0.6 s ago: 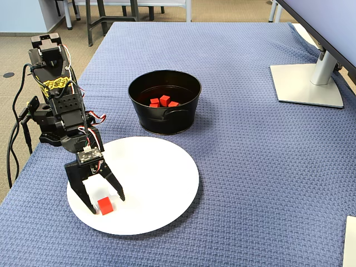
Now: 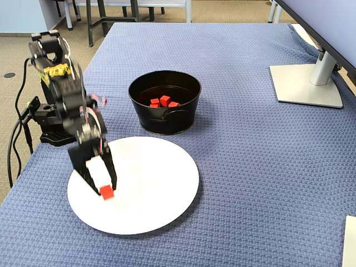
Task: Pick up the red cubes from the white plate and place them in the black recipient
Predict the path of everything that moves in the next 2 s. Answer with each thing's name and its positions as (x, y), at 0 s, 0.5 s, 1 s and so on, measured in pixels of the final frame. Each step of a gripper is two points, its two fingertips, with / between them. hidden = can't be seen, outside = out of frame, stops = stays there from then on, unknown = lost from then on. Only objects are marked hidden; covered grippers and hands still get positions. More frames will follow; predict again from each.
red cube: (107, 192) (139, 131) (167, 95) (169, 110) (169, 110)
gripper: (102, 199)/(105, 198) (139, 112)/(141, 111) (163, 84)/(168, 80) (136, 96)/(145, 90) (120, 123)/(125, 122)

